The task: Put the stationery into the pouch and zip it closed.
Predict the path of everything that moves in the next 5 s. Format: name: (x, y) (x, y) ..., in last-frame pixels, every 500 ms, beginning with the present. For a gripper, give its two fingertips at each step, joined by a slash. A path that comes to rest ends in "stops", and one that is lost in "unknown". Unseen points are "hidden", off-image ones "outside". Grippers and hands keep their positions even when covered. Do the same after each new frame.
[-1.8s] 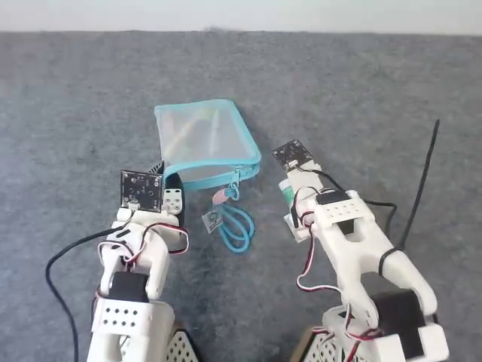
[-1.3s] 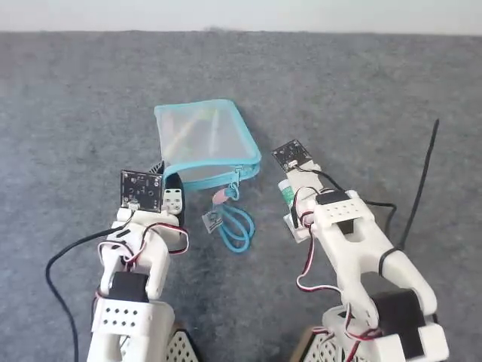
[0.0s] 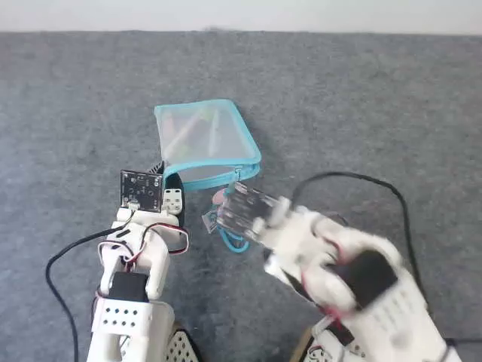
green and white glue stick: hidden (223, 197) (220, 184) (222, 182) (224, 180) (224, 180) hidden (202, 133) stops
light blue pen: (214, 134) (214, 134) hidden hidden (214, 134) (214, 134) hidden (227, 134) stops
right gripper: (267, 250)/(279, 241) (223, 207)/(233, 194) (217, 191)/(227, 179) (225, 174)/(242, 160) (237, 164)/(259, 150) (268, 179)/(286, 170) (220, 182)/(227, 176) (243, 184)/(248, 180) (275, 196)/(280, 194) (296, 208)/(301, 206) (317, 220)/(322, 218)

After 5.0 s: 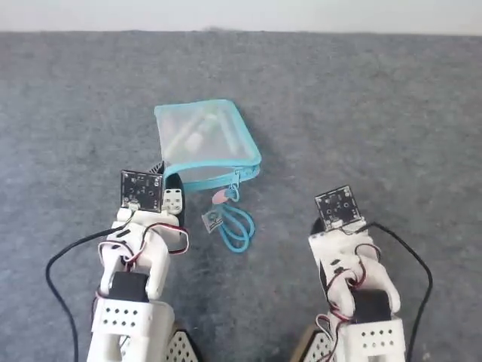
right gripper: (317, 220)/(322, 218) (320, 251)/(325, 249) stops

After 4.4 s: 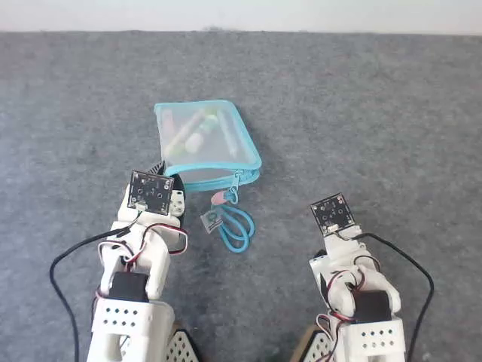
translucent pouch with blue zipper: (207, 145) (207, 145) (208, 145) (232, 152) (236, 156) (229, 156) stops
green and white glue stick: (202, 134) (202, 134) (203, 134) (228, 140) (236, 142) (232, 143) stops
pale yellow pen: (183, 134) (183, 134) (184, 134) (210, 137) (218, 138) stops
green pen: (192, 134) (192, 134) (193, 134) (219, 137) (227, 138) stops
light blue pen: (227, 134) (227, 134) (228, 135) (254, 141) (262, 147) (258, 149) stops
pink eraser: (169, 122) (169, 122) (169, 122) (196, 123) (207, 122) stops
left gripper: (164, 161)/(169, 162) (164, 161)/(169, 162) (167, 161)/(172, 163) (192, 172)/(196, 174) (189, 172)/(194, 175) (179, 170)/(184, 173) stops
right gripper: (320, 251)/(325, 249) (320, 251)/(325, 249) (320, 251)/(325, 249) (320, 251)/(325, 249) (320, 251)/(325, 249) (315, 245)/(326, 238) (304, 229)/(328, 211) (271, 215)/(310, 176) (257, 207)/(285, 163) (251, 208)/(264, 170) (248, 197)/(261, 166)

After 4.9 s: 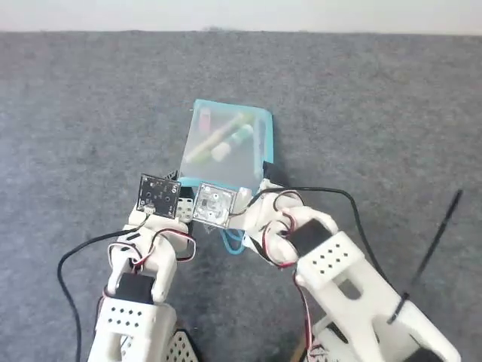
translucent pouch with blue zipper: (229, 156) (227, 155) (226, 150) (232, 140) (237, 134) (231, 143) (229, 154) (233, 156) (244, 153) (259, 152) (270, 148)
green and white glue stick: (232, 143) (231, 144) (232, 142) hidden hidden hidden hidden hidden hidden (268, 140) (276, 139)
pale yellow pen: (215, 138) (214, 137) (214, 135) (223, 129) (230, 128) (227, 132) hidden (230, 140) (236, 137) (249, 136) (257, 133)
green pen: (224, 138) (223, 138) (223, 136) hidden hidden hidden hidden hidden hidden (260, 137) (265, 135)
pink eraser: (205, 121) (206, 120) (207, 118) (214, 111) (221, 105) hidden hidden (225, 125) (230, 122) (239, 121) (248, 120)
left gripper: (178, 170)/(183, 173) (177, 170)/(182, 172) (175, 166)/(183, 168) (177, 170)/(194, 172) (197, 182)/(222, 187) (226, 189)/(248, 204) (227, 191)/(240, 202) (212, 188)/(220, 192) (197, 180)/(205, 184) (185, 171)/(192, 175) (186, 169)/(193, 174)
right gripper: (249, 198)/(264, 161) (246, 194)/(252, 186) (245, 193)/(251, 187) (255, 179)/(261, 175) (263, 169)/(268, 165) (255, 181)/(260, 177) (253, 193)/(259, 189) (260, 198)/(266, 194) (274, 198)/(279, 194) (293, 194)/(298, 190) (307, 187)/(312, 183)

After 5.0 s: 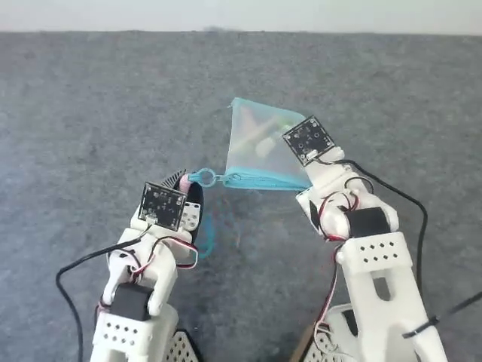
translucent pouch with blue zipper: (270, 148) (268, 152) (274, 159) (277, 162) (276, 160) (274, 158) (275, 160) (273, 167) stops
pale yellow pen: (257, 133) (255, 133) (260, 141) (261, 144) (258, 141) (257, 140) (258, 141) (257, 148) stops
green pen: (265, 135) (266, 135) (271, 141) (271, 143) (268, 140) (268, 140) (268, 141) (267, 146) stops
left gripper: (186, 169)/(193, 174) (178, 168)/(209, 183) (201, 186)/(232, 200) (210, 191)/(240, 206) (205, 183)/(233, 201) (192, 177)/(229, 199) (191, 183)/(231, 205) (192, 183)/(204, 188) (192, 183)/(221, 196) (190, 181)/(194, 182) (178, 173)/(183, 174)
right gripper: (307, 187)/(312, 183) (316, 194)/(337, 188) (308, 199)/(351, 179) (294, 206)/(348, 173) (268, 211)/(316, 172) (256, 212)/(302, 172) (267, 211)/(314, 174) (273, 210)/(322, 175) (274, 213)/(322, 179) (279, 211)/(298, 198) (297, 197)/(302, 195)

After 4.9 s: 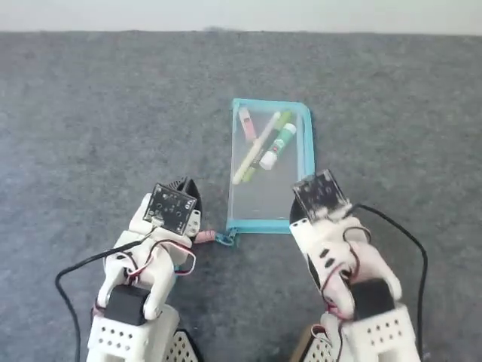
left gripper: (186, 177)/(191, 179) (148, 157)/(153, 157) (127, 176)/(132, 176) (108, 202)/(113, 202) (99, 224)/(104, 223) (101, 230)/(106, 229) (101, 230)/(106, 229) (101, 230)/(106, 229) (101, 230)/(106, 229) (108, 229)/(113, 228) (119, 226)/(124, 226)
right gripper: (296, 198)/(302, 195) (299, 194)/(304, 192) (319, 207)/(324, 205) (327, 231)/(332, 229) (327, 251)/(331, 248) stops

